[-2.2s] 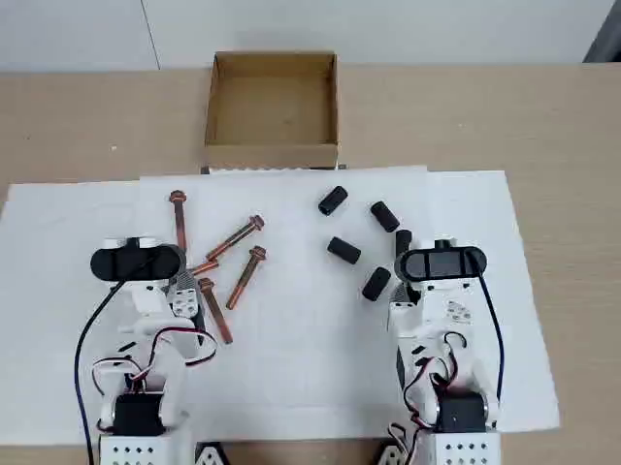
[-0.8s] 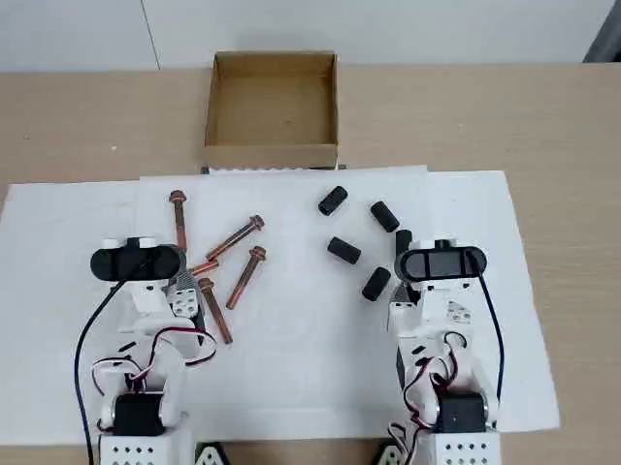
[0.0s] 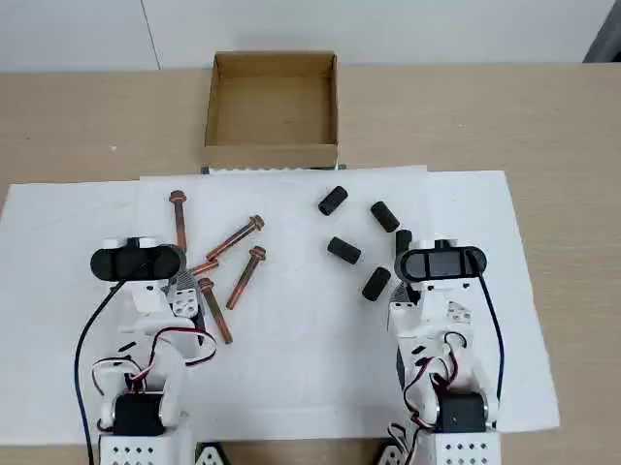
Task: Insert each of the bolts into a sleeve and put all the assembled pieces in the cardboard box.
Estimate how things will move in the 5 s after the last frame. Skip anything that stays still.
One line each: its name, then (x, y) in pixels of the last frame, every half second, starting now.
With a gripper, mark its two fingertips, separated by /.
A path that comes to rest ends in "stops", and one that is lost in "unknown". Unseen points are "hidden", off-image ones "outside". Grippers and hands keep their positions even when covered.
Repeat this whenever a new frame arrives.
left gripper: (171, 249)/(180, 249) (171, 249)/(180, 249) (173, 249)/(181, 249) (175, 249)/(184, 250) (173, 248)/(181, 249) (161, 225)/(170, 226) (158, 204)/(167, 204) (162, 197)/(171, 197) (168, 195)/(177, 195) (171, 194)/(180, 194) (181, 238)/(194, 241)
right gripper: (414, 254)/(406, 255) (414, 254)/(406, 255) (414, 254)/(406, 255) (414, 254)/(406, 255) (414, 254)/(406, 255) (414, 254)/(406, 255) (414, 254)/(406, 255) (416, 255)/(408, 256) (419, 257)/(410, 258) (426, 271)/(417, 271) (422, 254)/(410, 255)

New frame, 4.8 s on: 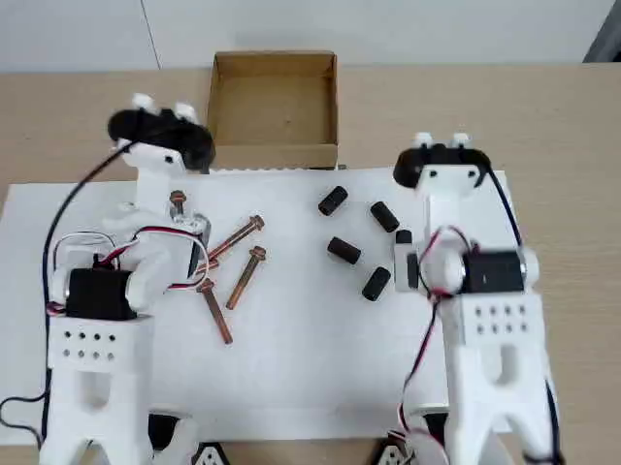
black sleeve: (404, 246) (404, 246) (404, 246) (404, 246) (405, 246) (406, 246) (399, 232) (400, 239) (400, 241) (404, 242) (408, 242)
left gripper: (180, 221)/(190, 223) (182, 263)/(201, 269) (186, 272)/(218, 282) (188, 277)/(220, 288) (193, 281)/(221, 293) (196, 285)/(222, 297) (192, 271)/(224, 283) (181, 243)/(213, 254) (188, 225)/(221, 232) (202, 217)/(232, 226) (215, 219)/(240, 228)
right gripper: (423, 264)/(414, 264) (421, 238)/(403, 240) (413, 238)/(381, 243) (413, 242)/(382, 246) (414, 244)/(390, 246) (415, 245)/(396, 246) (408, 230)/(389, 232) (409, 237)/(390, 240) (410, 239)/(391, 242) (413, 240)/(394, 243) (417, 240)/(398, 243)

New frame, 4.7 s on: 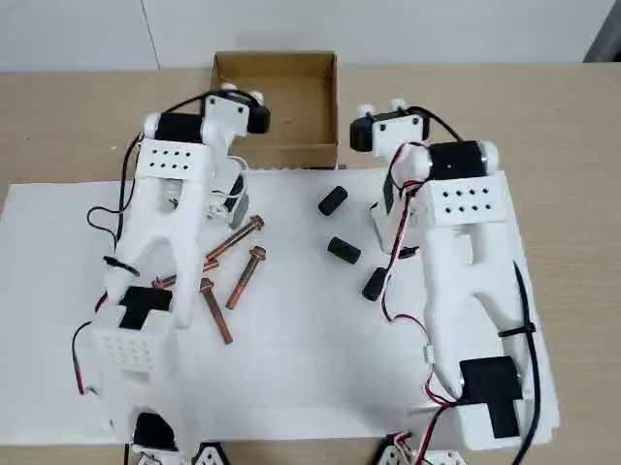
copper bolt: (236, 237) (235, 237) (235, 237) (234, 236) (234, 220) (250, 188) (233, 185) (227, 216) (231, 228) (241, 240) (265, 253)
black sleeve: (406, 242) (409, 242) (412, 242) (415, 241) (421, 229) (432, 216) (437, 242) (416, 248) (363, 258) (316, 280) (302, 292)
left gripper: (209, 217)/(237, 227) (219, 220)/(242, 230) (229, 222)/(247, 232) (240, 225)/(252, 235) (238, 207)/(251, 216) (250, 166)/(265, 172) (235, 153)/(253, 159) (219, 197)/(239, 201) (217, 208)/(237, 208) (215, 224)/(238, 220) (241, 236)/(265, 231)
right gripper: (415, 240)/(396, 243) (419, 240)/(399, 243) (422, 240)/(402, 242) (425, 240)/(406, 242) (430, 228)/(411, 230) (443, 217)/(421, 220) (448, 247)/(425, 251) (427, 250)/(405, 255) (373, 257)/(352, 266) (326, 277)/(305, 288) (311, 288)/(290, 300)

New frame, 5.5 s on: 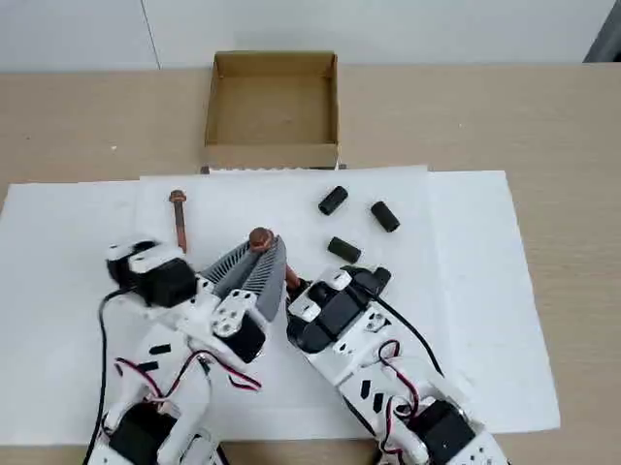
copper bolt: (277, 262) (284, 270) (293, 286) (299, 296) (303, 297) (306, 296) (325, 264) (349, 224) (361, 180) (326, 116) (285, 116)
black sleeve: (303, 294) (303, 294) (301, 296) (301, 297) (304, 297) (306, 296) (325, 263) (349, 223) (361, 178) (326, 115) (286, 117)
left gripper: (253, 241)/(278, 237) (263, 249)/(287, 248) (274, 269)/(298, 271) (281, 274)/(307, 295) (268, 260)/(289, 283) (243, 241)/(253, 248) (227, 243)/(235, 246) (213, 250)/(221, 253) (202, 256)/(211, 258) stops
right gripper: (311, 289)/(291, 301) (312, 289)/(292, 301) (310, 291)/(290, 304) (310, 292)/(291, 305) (313, 291)/(293, 303) (315, 290)/(295, 302) (334, 258)/(313, 268) (358, 219)/(337, 228) (370, 175)/(349, 182) (335, 111)/(317, 120) (294, 112)/(278, 123)

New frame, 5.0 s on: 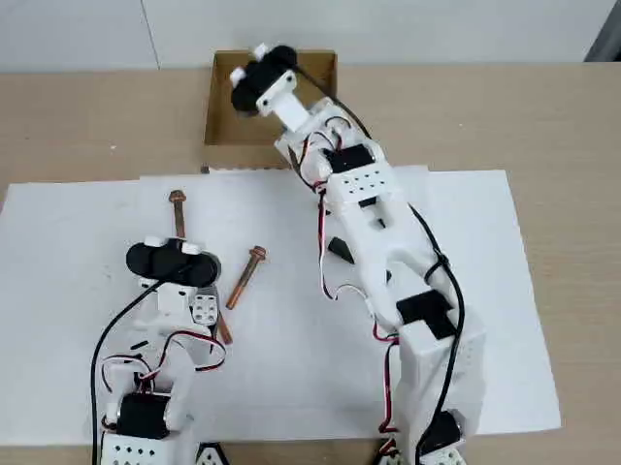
right gripper: (294, 112)/(278, 123) (291, 111)/(270, 129) (294, 103)/(275, 120) (320, 122)/(300, 136) (351, 156)/(329, 167) (375, 185)/(349, 197) (387, 202)/(361, 216) (393, 209)/(372, 221) (399, 208)/(382, 219) (414, 201)/(396, 210) (431, 215)/(412, 220)

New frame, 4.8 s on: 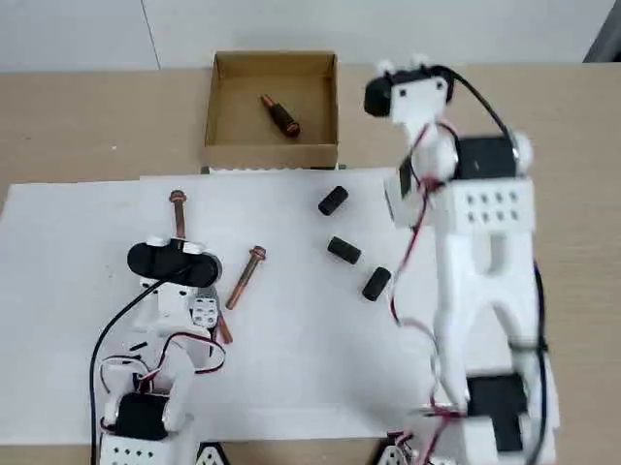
copper bolt: (246, 277) (246, 277) (246, 277) (246, 277) (246, 277) (246, 277) (242, 274) (237, 269) (232, 265) (219, 256) (209, 248)
left gripper: (202, 256)/(211, 258) (189, 243)/(198, 245) (176, 230)/(185, 232) (195, 267)/(209, 272) (213, 264)/(238, 273) (229, 264)/(255, 279) (233, 261)/(255, 275) (234, 256)/(252, 268) (235, 251)/(248, 261) (223, 236)/(237, 245) (211, 220)/(227, 228)
right gripper: (430, 197)/(410, 202) (434, 243)/(413, 247) (438, 290)/(416, 292) (460, 296)/(439, 295) (459, 296)/(438, 295) (459, 296)/(438, 295) (459, 296)/(437, 295) (458, 296)/(437, 295) (458, 296)/(437, 295) (462, 297)/(440, 295) (467, 295)/(443, 294)

